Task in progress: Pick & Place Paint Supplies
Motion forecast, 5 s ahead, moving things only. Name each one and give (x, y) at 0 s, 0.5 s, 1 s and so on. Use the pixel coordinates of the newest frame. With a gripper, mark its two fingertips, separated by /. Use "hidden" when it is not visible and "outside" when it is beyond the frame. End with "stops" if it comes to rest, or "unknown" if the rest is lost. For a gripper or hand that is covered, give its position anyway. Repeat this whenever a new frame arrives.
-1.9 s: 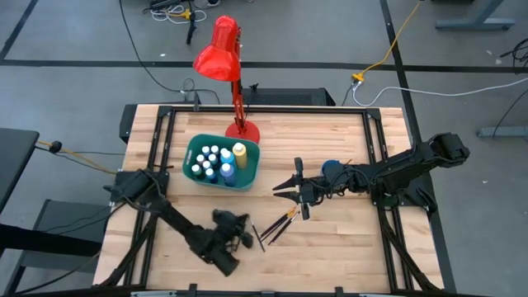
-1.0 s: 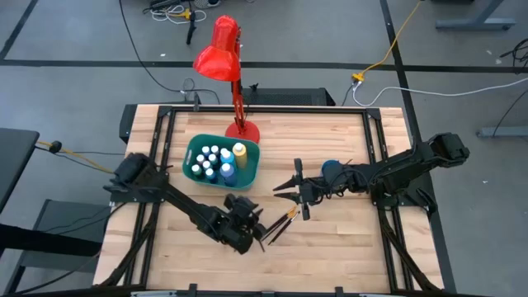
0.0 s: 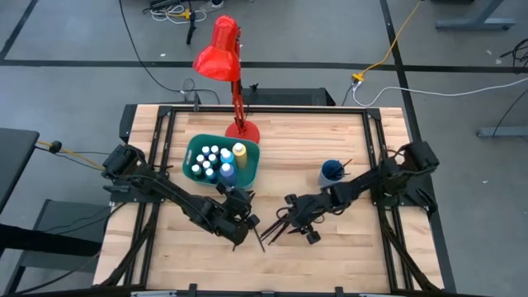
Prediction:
thin black paintbrush: (284, 229) (285, 230) (285, 231) (286, 232) (288, 233) (296, 228) (324, 204) (337, 183) (339, 178) (338, 176) (337, 174)
robot's left gripper: (254, 191)/(255, 193) (257, 196)/(258, 197) (258, 196)/(259, 197) (258, 196)/(259, 197) (258, 196)/(259, 198) (258, 196)/(259, 198) (258, 196)/(259, 198) (258, 196)/(259, 198) (260, 206)/(261, 207) (272, 212)/(273, 214) (273, 216)/(274, 218)
robot's right gripper: (288, 233)/(284, 226) (290, 230)/(287, 225) (292, 230)/(291, 228) (287, 239)/(283, 233) (286, 236)/(286, 235) (288, 234)/(288, 233) (312, 202)/(312, 202) (338, 170)/(338, 170) (337, 178)/(337, 177) (333, 174)/(331, 169) (313, 190)/(310, 181)

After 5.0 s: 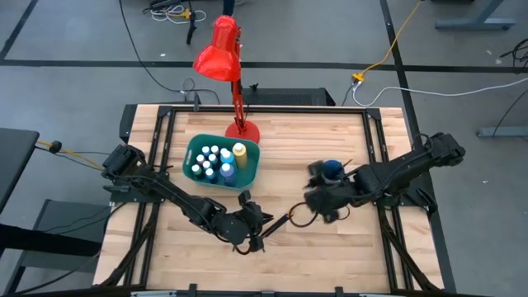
thin black paintbrush: (277, 224) (277, 224) (277, 224) (275, 223) (275, 221) (276, 219) (278, 216) (284, 211) (286, 209) (286, 209) (291, 205)
slim dark paintbrush: (278, 223) (278, 223) (278, 223) (269, 220) (264, 219) (262, 219) stops
yellow-bristled paintbrush: (278, 221) (278, 221) (278, 221) (264, 212) (258, 208) stops
robot's right gripper: (308, 193)/(306, 185) (293, 236)/(288, 228) (289, 235)/(284, 224) (288, 227)/(284, 217) (281, 230)/(277, 219) (275, 215)/(277, 204) (274, 212)/(277, 203) (278, 207)/(279, 205) (275, 212)/(276, 207) stops

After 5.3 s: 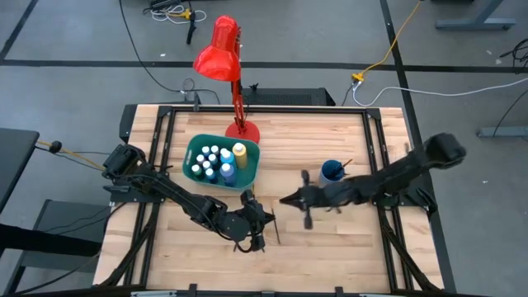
thin black paintbrush: (295, 200) (327, 169) (327, 169) (327, 168) (328, 176) (328, 176) (325, 177) (322, 178) (318, 179) (314, 181) (310, 182)
robot's left gripper: (275, 216)/(275, 218) (275, 218)/(275, 220) (278, 217)/(279, 219) (286, 200)/(286, 202) (301, 176)/(302, 180) (304, 170)/(306, 180) (318, 167)/(320, 177) (318, 166)/(320, 177) (319, 170)/(319, 171) (319, 175)/(320, 176) (316, 182)/(317, 183)
robot's right gripper: (280, 202)/(280, 202) (313, 163)/(314, 162) (314, 155)/(314, 155) (319, 162)/(319, 162) (324, 175)/(324, 175) (323, 175)/(323, 175) (318, 176)/(318, 176) (318, 176)/(318, 176) (316, 176)/(315, 175) (311, 181)/(310, 173) (307, 185)/(306, 177)

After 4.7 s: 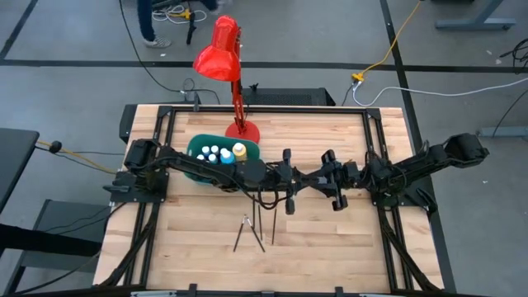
thin black paintbrush: (312, 181) (309, 182) (309, 182) (311, 180) (324, 163) (326, 163) (323, 169) (330, 170) (334, 171) stops
robot's left gripper: (318, 178)/(318, 179) (315, 183)/(315, 184) (315, 183)/(315, 185) (314, 180)/(315, 185) (311, 169)/(313, 177) (310, 175)/(313, 183) (311, 176)/(313, 184) (310, 176)/(313, 184) (306, 187)/(309, 194) (289, 205)/(292, 212) (256, 227)/(261, 232)
robot's right gripper: (309, 183)/(307, 174) (307, 184)/(306, 179) (305, 183)/(305, 183) (306, 178)/(306, 178) (318, 156)/(318, 156) (320, 154)/(321, 153) (313, 165)/(313, 164) (311, 164)/(314, 157) (312, 181)/(311, 169) (326, 206)/(320, 193) (323, 209)/(317, 197)

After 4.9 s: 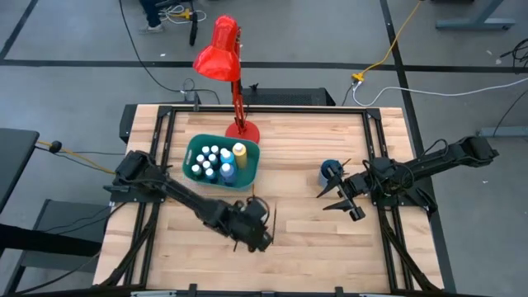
white-tipped black paintbrush: (239, 233) hidden hidden hidden hidden hidden (213, 242) stops
robot's left gripper: (264, 222)/(269, 228) (243, 229)/(249, 233) (242, 223)/(245, 226) (230, 220)/(232, 222) (228, 231)/(228, 237) (227, 243)/(227, 248) (222, 241)/(222, 244) (220, 251)/(218, 254) (217, 246)/(216, 249) (217, 253)/(215, 256) (217, 252)/(215, 255)

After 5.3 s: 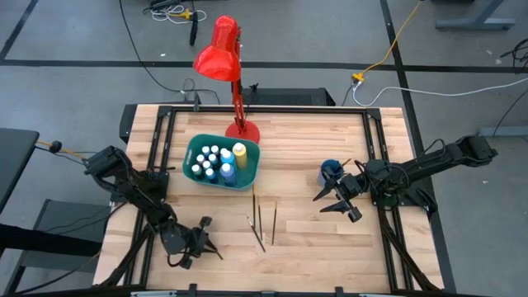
white-tipped black paintbrush: (210, 245) (214, 246) (217, 246) (221, 244) (230, 232) (235, 227) (240, 227) (256, 229) (267, 220) (272, 218) (279, 217)
robot's left gripper: (216, 251)/(215, 254) (217, 251)/(216, 254) (219, 253)/(218, 255) (229, 246)/(228, 248) (241, 226)/(241, 229) (242, 223)/(242, 225) (244, 226)/(244, 227) (267, 232)/(267, 233) (280, 225)/(279, 226) (280, 217)/(279, 218) (284, 217)/(283, 218)
robot's right gripper: (320, 211)/(313, 200) (320, 211)/(313, 200) (320, 211)/(313, 200) (320, 211)/(313, 200) (320, 210)/(314, 199) (321, 210)/(314, 198) (315, 200)/(311, 187) (300, 205)/(297, 194) (286, 217)/(283, 207) (286, 223)/(283, 213) (285, 222)/(282, 214)

